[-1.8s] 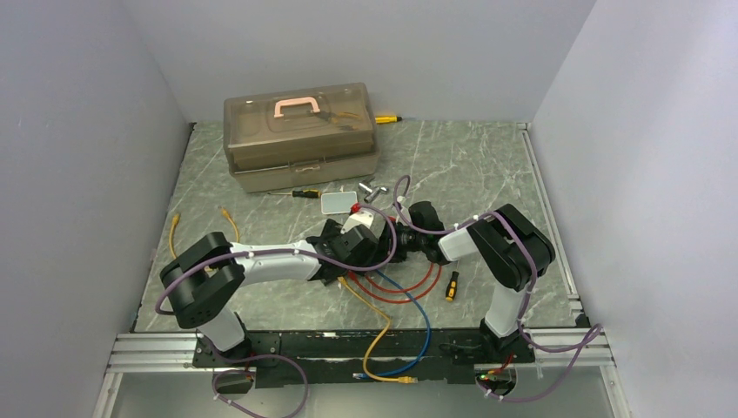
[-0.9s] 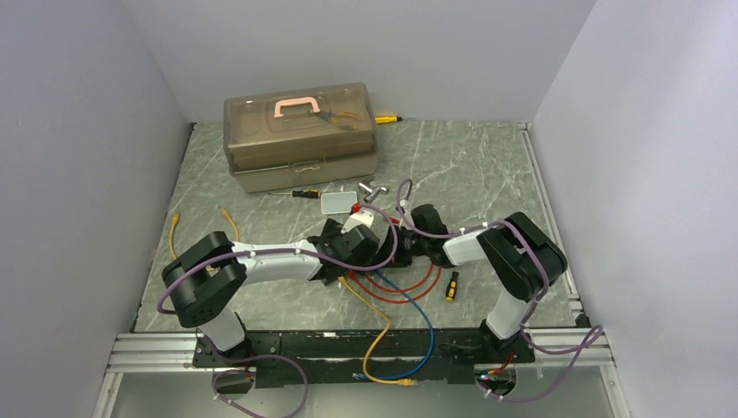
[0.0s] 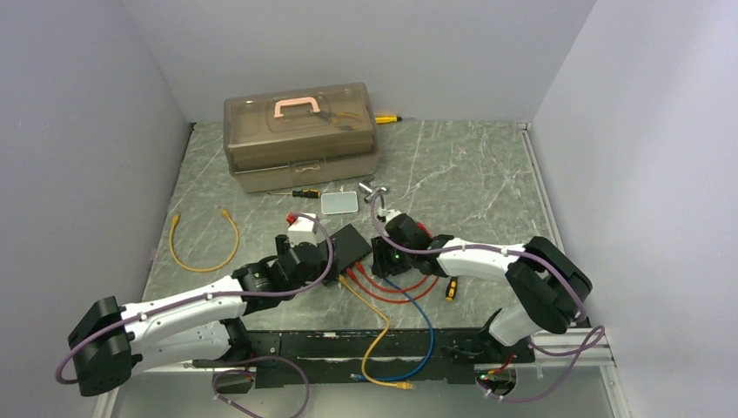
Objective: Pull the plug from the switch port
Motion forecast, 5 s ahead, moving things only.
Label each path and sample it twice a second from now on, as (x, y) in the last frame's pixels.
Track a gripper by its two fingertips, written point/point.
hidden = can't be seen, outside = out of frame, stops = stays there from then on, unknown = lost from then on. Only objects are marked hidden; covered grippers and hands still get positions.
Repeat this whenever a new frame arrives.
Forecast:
blue ethernet cable: (406, 333) (401, 331) (396, 321) (394, 283) (389, 259) (389, 261) (389, 262) (394, 245) (395, 223) (365, 216) (266, 228)
robot's left gripper: (304, 256)/(337, 258) (300, 258)/(332, 257) (306, 251)/(338, 251) (335, 237)/(361, 247) (376, 225)/(395, 245) (391, 225)/(404, 239) (399, 227)/(400, 229) (397, 209)/(397, 209) (393, 185)/(393, 185) (367, 171)/(367, 171) (251, 187)/(251, 187)
robot's right gripper: (374, 271)/(386, 267) (379, 267)/(384, 265) (397, 249)/(398, 249) (401, 199)/(402, 199) (396, 191)/(397, 191) (390, 196)/(391, 196) (386, 200)/(402, 196) (417, 202)/(447, 198) (419, 220)/(449, 218) (416, 231)/(445, 227) (408, 231)/(437, 226)

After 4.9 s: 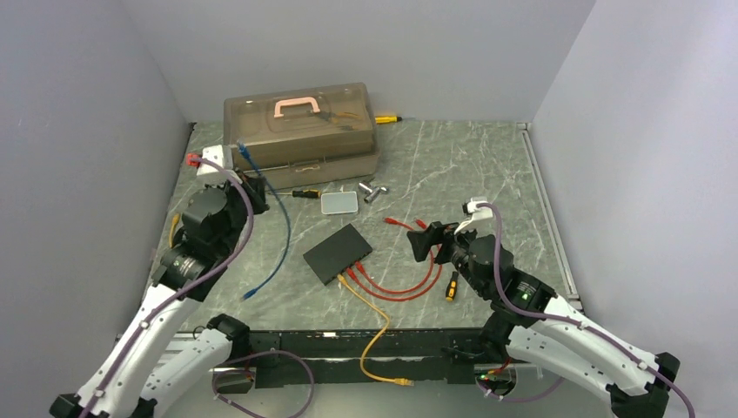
blue ethernet cable: (271, 221) (244, 261) (238, 253) (235, 250) (230, 247) stops
robot's left gripper: (263, 177)/(263, 177) (209, 206)/(209, 206) (197, 203)/(197, 203) (183, 210)/(205, 185) (251, 184)/(281, 173) (313, 239)/(341, 239) (318, 237)/(337, 234) (327, 235)/(338, 234) (329, 238)/(336, 237) stops
robot's right gripper: (410, 231)/(439, 226) (404, 236)/(431, 230) (403, 240)/(429, 233) (402, 241)/(428, 234) (393, 241)/(420, 234) (375, 241)/(395, 240) (366, 258)/(377, 259) (361, 264)/(369, 265) (358, 261)/(364, 262) stops

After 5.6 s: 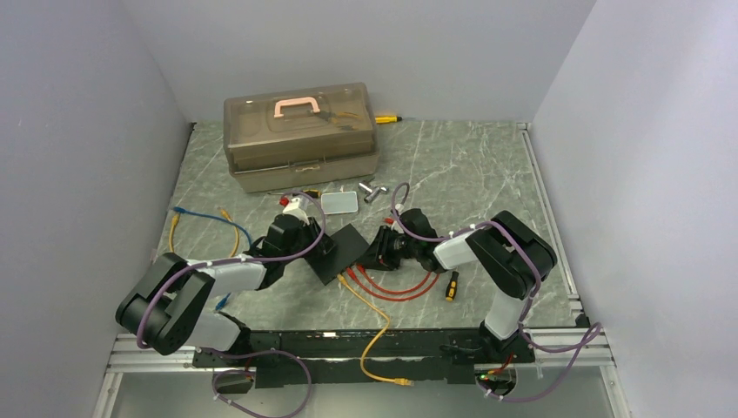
robot's left gripper: (331, 242)/(335, 242) (334, 244)/(337, 244) (335, 245)/(338, 245) (323, 242)/(337, 240) (315, 240)/(331, 236) (317, 246)/(329, 244) (308, 252)/(326, 249) (330, 244)/(341, 243) (333, 247)/(339, 245) (337, 246)/(342, 245) (340, 246)/(345, 245)

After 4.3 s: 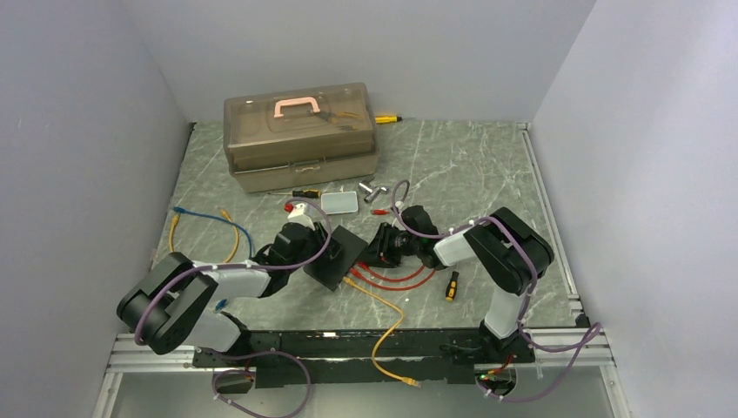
robot's left gripper: (336, 246)/(342, 245) (339, 246)/(344, 245) (341, 246)/(346, 246) (341, 246)/(346, 245) (332, 249)/(341, 248) (339, 244)/(345, 243) (340, 244)/(345, 243) (341, 243)/(345, 243) (336, 245)/(347, 244) (323, 252)/(345, 253) (322, 252)/(347, 260)

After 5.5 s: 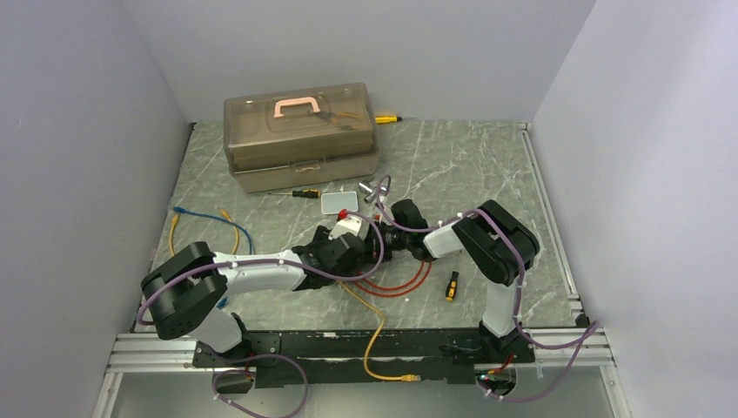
robot's left gripper: (322, 251)/(346, 260) (323, 250)/(346, 260) (323, 250)/(346, 260) (323, 249)/(347, 258) (322, 248)/(349, 258) (314, 245)/(346, 251) (304, 253)/(336, 254) (311, 255)/(342, 256) (312, 255)/(343, 256) (312, 254)/(343, 254) (314, 220)/(341, 226)
robot's right gripper: (352, 262)/(352, 262) (352, 262)/(352, 262) (352, 262)/(353, 262) (356, 273)/(356, 273) (359, 274)/(362, 275) (369, 265)/(377, 263) (412, 247)/(426, 248) (429, 260)/(440, 263) (429, 266)/(431, 266) (429, 254)/(430, 254) (422, 206)/(423, 206)

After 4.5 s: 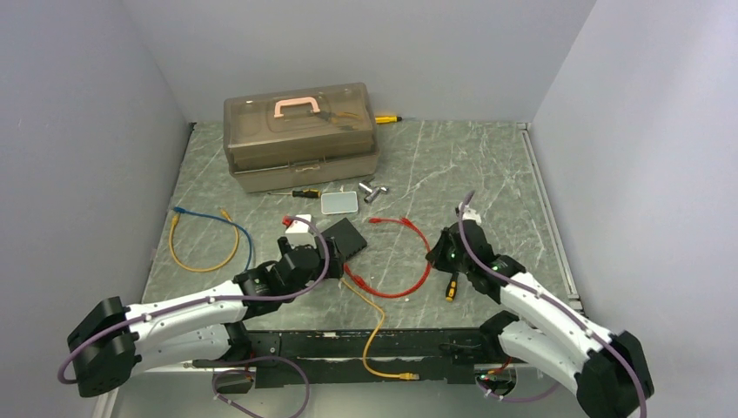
red ethernet cable: (399, 261) (382, 243) (366, 224) (348, 234) (348, 224) (248, 207) (175, 212) (193, 238) (203, 243) stops
robot's left gripper: (312, 254)/(343, 254) (313, 220)/(341, 226) (363, 208)/(382, 236) (379, 238)/(394, 255) (381, 246)/(381, 246) (291, 203)/(291, 203) (218, 199)/(218, 199) (224, 223)/(228, 220) (211, 224)/(235, 202) (294, 221)/(318, 217) (307, 232)/(328, 227)
robot's right gripper: (429, 255)/(430, 255) (422, 206)/(423, 206) (399, 214)/(400, 214) (380, 221)/(381, 221) (377, 219)/(384, 218) (394, 216)/(414, 213) (392, 229)/(411, 227) (390, 245)/(408, 243) (389, 245)/(407, 241) (378, 247)/(396, 244) (357, 260)/(368, 260)

